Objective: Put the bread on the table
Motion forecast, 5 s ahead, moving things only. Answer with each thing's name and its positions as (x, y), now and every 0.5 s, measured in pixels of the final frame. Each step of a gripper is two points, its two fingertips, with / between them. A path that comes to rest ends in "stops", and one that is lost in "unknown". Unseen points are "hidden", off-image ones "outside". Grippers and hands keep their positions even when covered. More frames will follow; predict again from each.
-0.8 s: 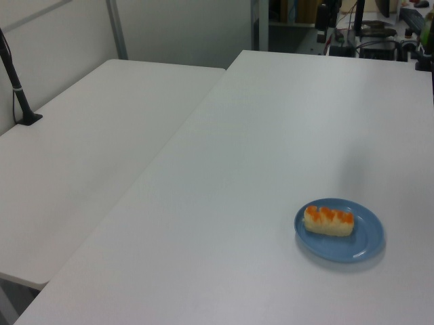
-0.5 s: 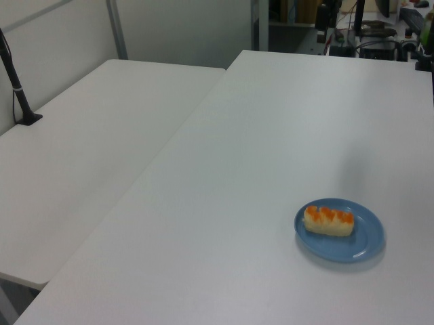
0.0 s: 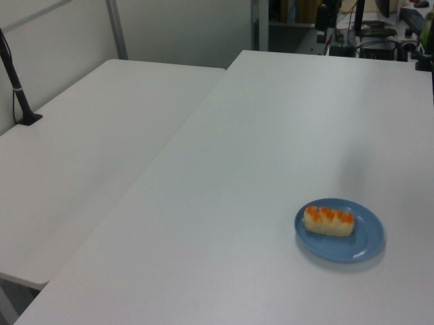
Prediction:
bread roll with orange top: (329, 221) (329, 221) (329, 221) (329, 221) (329, 221) (329, 221) (329, 221) (329, 221) (327, 221) (322, 200) (296, 136)
gripper: (331, 29)/(321, 44) (330, 29)/(321, 44) (332, 32)/(324, 47) (338, 43)/(335, 56) (337, 78)/(341, 90) (327, 138)/(326, 154) (328, 180)/(323, 199) (328, 197)/(323, 217) (330, 216)/(325, 235) (322, 200)/(319, 211) (295, 133)/(291, 140)

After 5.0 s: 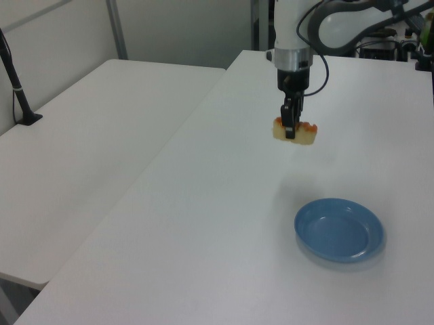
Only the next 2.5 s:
bread roll with orange top: (294, 131) (287, 135) (286, 148) stops
gripper: (294, 131)/(290, 138) (287, 135)/(283, 143) (287, 142)/(282, 154) (285, 126)/(277, 142) (305, 71)/(295, 86) (336, 26)/(323, 38)

